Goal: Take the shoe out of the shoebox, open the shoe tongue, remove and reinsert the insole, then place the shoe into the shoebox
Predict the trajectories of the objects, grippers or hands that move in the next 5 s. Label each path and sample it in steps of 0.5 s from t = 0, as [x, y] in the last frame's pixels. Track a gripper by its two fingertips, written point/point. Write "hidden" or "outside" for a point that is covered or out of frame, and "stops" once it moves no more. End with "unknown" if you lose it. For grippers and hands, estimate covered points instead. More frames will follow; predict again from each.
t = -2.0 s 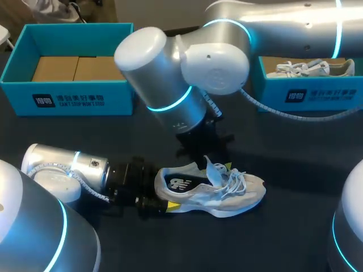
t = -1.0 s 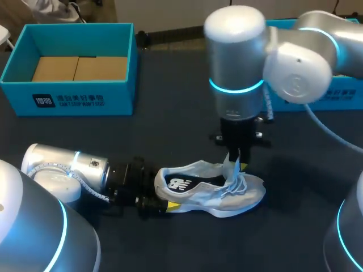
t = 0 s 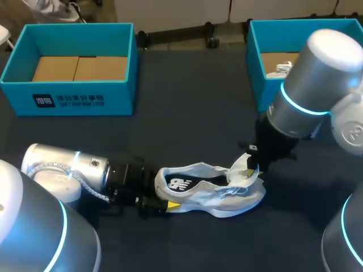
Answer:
robot's right gripper: [250, 174]/[251, 174] [253, 183]/[254, 183] [243, 176]/[260, 183] [222, 161]/[255, 169] [210, 158]/[221, 158] [193, 162]/[193, 162] [182, 164]/[182, 164] [174, 174]/[174, 174] [173, 174]/[173, 174] [179, 179]/[179, 179] [186, 181]/[186, 181]

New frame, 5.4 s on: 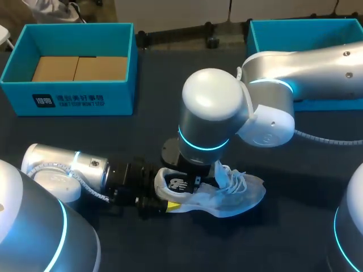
robot's right gripper: [192, 182]/[192, 182] [201, 180]/[201, 179] [204, 186]/[206, 176] [203, 193]/[205, 184] [202, 199]/[205, 190] [202, 202]/[202, 200] [199, 200]/[199, 200] [202, 192]/[202, 192] [195, 194]/[198, 185] [196, 195]/[201, 184] [196, 205]/[202, 187]

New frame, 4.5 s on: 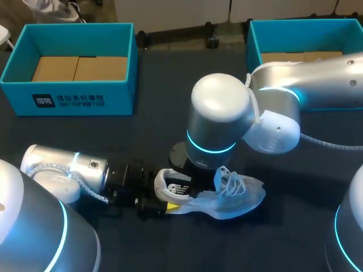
robot's right gripper: [196, 195]/[201, 184] [196, 205]/[202, 187] [200, 199]/[203, 192] [200, 202]/[201, 200] [200, 191]/[200, 190] [204, 188]/[204, 187] [207, 184]/[207, 184] [205, 183]/[205, 183] [201, 186]/[202, 180] [205, 186]/[206, 178] [201, 180]/[201, 172]

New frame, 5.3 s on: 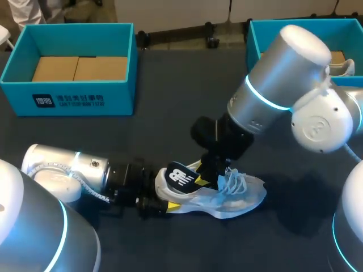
black insole with white logo: [209, 188] [209, 188] [209, 188] [209, 188] [209, 188] [205, 187] [198, 186] [196, 184] stops
robot's right gripper: [199, 184]/[199, 175] [198, 183]/[198, 175] [195, 181]/[195, 175] [194, 178]/[194, 177] [196, 178]/[196, 178] [194, 179]/[194, 179] [181, 177]/[181, 176] [181, 174]/[180, 170] [187, 172]/[184, 166] [186, 168]/[183, 163] [184, 170]/[180, 164]

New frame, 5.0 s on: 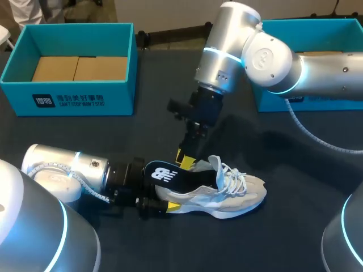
black insole with white logo: [195, 184] [195, 184] [195, 184] [189, 175] [185, 164] [181, 150] [189, 131] [203, 107] [218, 84] [232, 72] [243, 59]
robot's right gripper: [184, 170]/[180, 164] [184, 175]/[181, 171] [183, 181]/[181, 178] [179, 174]/[178, 173] [178, 167]/[178, 167] [170, 146]/[170, 146] [185, 117]/[185, 117] [197, 111]/[197, 111] [207, 77]/[207, 77] [231, 56]/[231, 56] [235, 46]/[234, 46]

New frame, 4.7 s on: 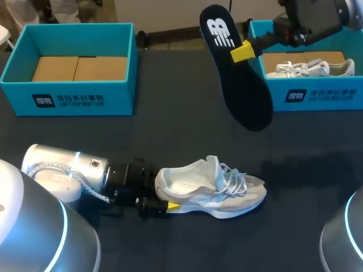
white and beige sneaker: [210, 191] [210, 191] [210, 191] [210, 191] [210, 191] [210, 191] [209, 190] [206, 190] [202, 189] [199, 187] [198, 186]
black insole with white logo: [238, 70] [247, 51] [270, 48] [272, 63] [273, 73] [275, 87] [274, 94] stops
robot's left gripper: [182, 182]/[180, 205] [182, 182]/[180, 205] [181, 182]/[180, 205] [182, 182]/[180, 205] [182, 182]/[180, 205] [181, 182]/[180, 205] [181, 182]/[179, 206] [175, 181]/[173, 206] [169, 180]/[168, 205] [166, 179]/[166, 203] [168, 177]/[164, 200]
robot's right gripper: [232, 58]/[232, 58] [244, 34]/[244, 34] [274, 35]/[274, 35] [271, 49]/[271, 49] [273, 56]/[273, 56] [276, 75]/[276, 75] [277, 82]/[277, 82] stops

